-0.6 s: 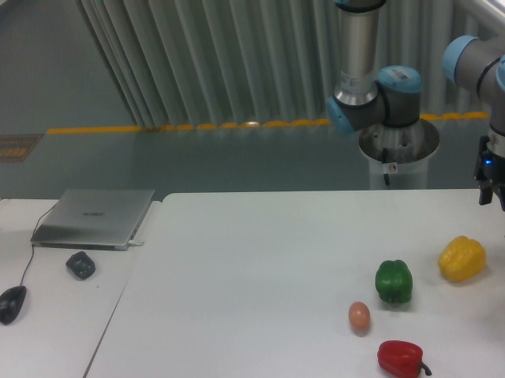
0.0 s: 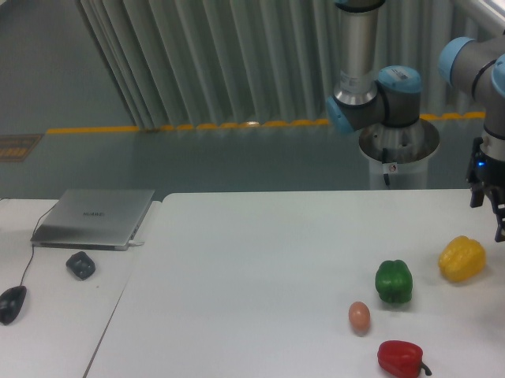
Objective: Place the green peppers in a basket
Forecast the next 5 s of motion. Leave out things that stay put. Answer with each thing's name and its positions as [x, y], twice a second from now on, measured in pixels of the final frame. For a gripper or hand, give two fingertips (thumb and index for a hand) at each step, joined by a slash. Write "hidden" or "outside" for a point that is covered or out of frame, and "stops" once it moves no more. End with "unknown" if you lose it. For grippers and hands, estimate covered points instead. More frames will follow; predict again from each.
green bell pepper: [394, 282] [394, 282] [394, 282] [394, 282] [394, 282] [394, 282] [394, 282] [394, 282] [394, 281] [401, 275] [413, 264]
gripper: [500, 236]/[474, 207] [493, 246]/[464, 219] [493, 245]/[461, 219] [462, 252]/[430, 225] [431, 268]/[389, 249] [424, 267]/[380, 259] [417, 279]/[374, 271] [419, 283]/[376, 275] [414, 287]/[373, 280] [412, 283]/[387, 277] [440, 263]/[416, 251]

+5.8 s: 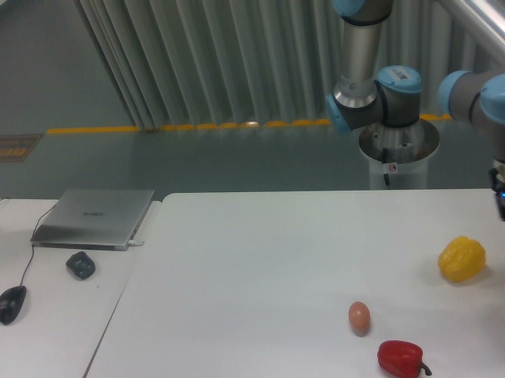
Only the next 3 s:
human hand: outside outside outside [23, 294]/[17, 281] [24, 298]/[23, 287] [28, 301]/[28, 289] [29, 301]/[30, 289]
gripper: outside outside outside outside outside outside outside/[473, 233]

